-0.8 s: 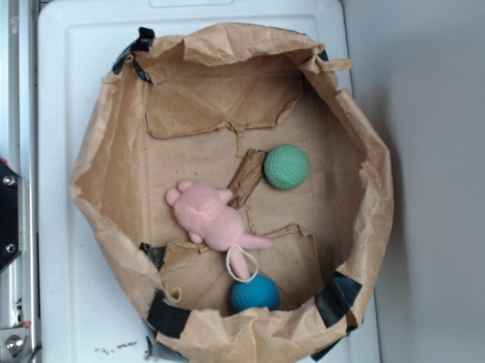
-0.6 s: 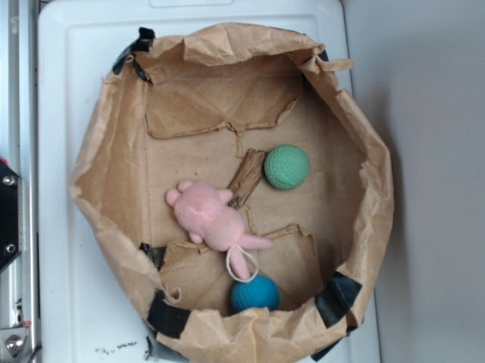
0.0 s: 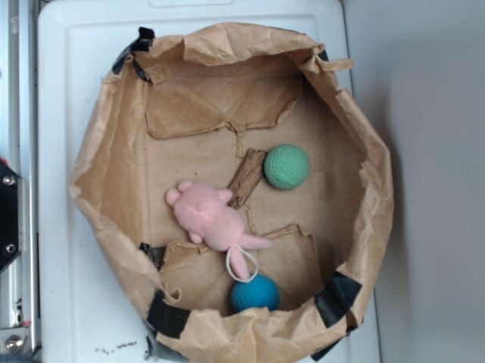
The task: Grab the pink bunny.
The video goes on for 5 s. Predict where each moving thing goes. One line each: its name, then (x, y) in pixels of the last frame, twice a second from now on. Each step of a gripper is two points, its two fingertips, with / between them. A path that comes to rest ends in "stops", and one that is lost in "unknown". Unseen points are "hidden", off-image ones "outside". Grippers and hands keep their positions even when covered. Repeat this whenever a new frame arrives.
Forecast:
pink plush bunny: (213, 222) (213, 222) (213, 222) (213, 222) (213, 222) (212, 220) (206, 211) (200, 213) (201, 218) (208, 219) (213, 220)
blue ball: (255, 297) (255, 297) (255, 297) (255, 297) (255, 297) (255, 297) (258, 289) (258, 286) (258, 289) (262, 289) (262, 289)
black robot gripper: outside (129, 95)/(129, 181) (187, 102)/(187, 187) (222, 109)/(222, 192) (250, 123)/(250, 199) (275, 137)/(275, 204) (235, 132)/(233, 199) (205, 143)/(201, 209) (191, 171)/(186, 234) (186, 189)/(180, 252) (214, 169)/(210, 237)

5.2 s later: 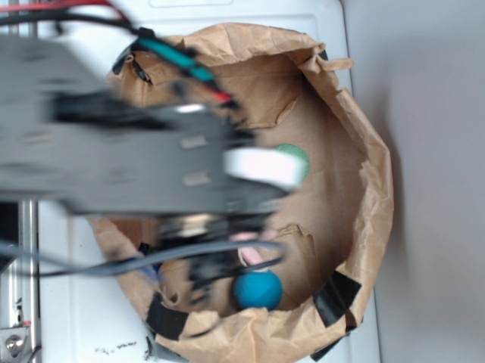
pink plush bunny: (213, 220) (214, 221) (213, 222) (208, 223) (195, 228) (200, 184) (203, 170) (203, 170) (203, 170) hidden (158, 202)
blue ball: (258, 290) (252, 286) (250, 286) (250, 286) (246, 289) (249, 290) (257, 278) stops
green ball: (286, 166) hidden hidden (287, 166) (287, 166) (287, 165) (287, 165) hidden hidden (302, 158) (305, 140)
brown piece of wood: hidden hidden hidden (248, 175) (247, 176) (248, 176) hidden hidden hidden hidden (267, 161)
black robot gripper: (242, 144)/(239, 216) (293, 144)/(292, 212) (270, 157)/(265, 221) (220, 187)/(212, 242) (191, 209)/(188, 244) (197, 155)/(194, 195) (273, 98)/(271, 170) (282, 122)/(280, 193) (273, 127)/(271, 193) (268, 137)/(257, 199) (216, 140)/(216, 203)

